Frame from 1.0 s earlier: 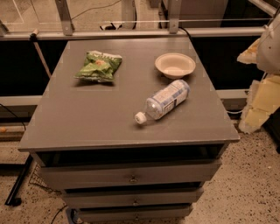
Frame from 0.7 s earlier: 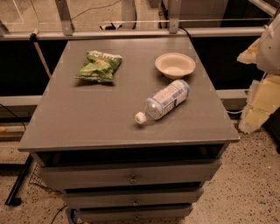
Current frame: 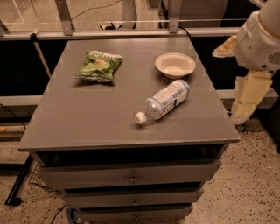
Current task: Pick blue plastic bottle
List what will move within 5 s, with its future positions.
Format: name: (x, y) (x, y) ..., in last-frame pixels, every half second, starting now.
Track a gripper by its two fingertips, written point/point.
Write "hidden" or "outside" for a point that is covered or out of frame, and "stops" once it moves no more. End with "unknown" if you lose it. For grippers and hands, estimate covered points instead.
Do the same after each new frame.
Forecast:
clear plastic bottle with blue label: (164, 101) (164, 101) (164, 101) (164, 101) (164, 101) (164, 101) (164, 101) (165, 101) (167, 104) (171, 96) (174, 87)
robot gripper with yellow fingers: (213, 55)/(236, 123) (184, 59)/(223, 117) (169, 65)/(214, 116) (161, 71)/(208, 116) (157, 76)/(205, 114) (155, 80)/(201, 113) (154, 84)/(196, 115) (155, 89)/(189, 116) (161, 96)/(180, 112) (165, 88)/(184, 106) (168, 80)/(187, 98)

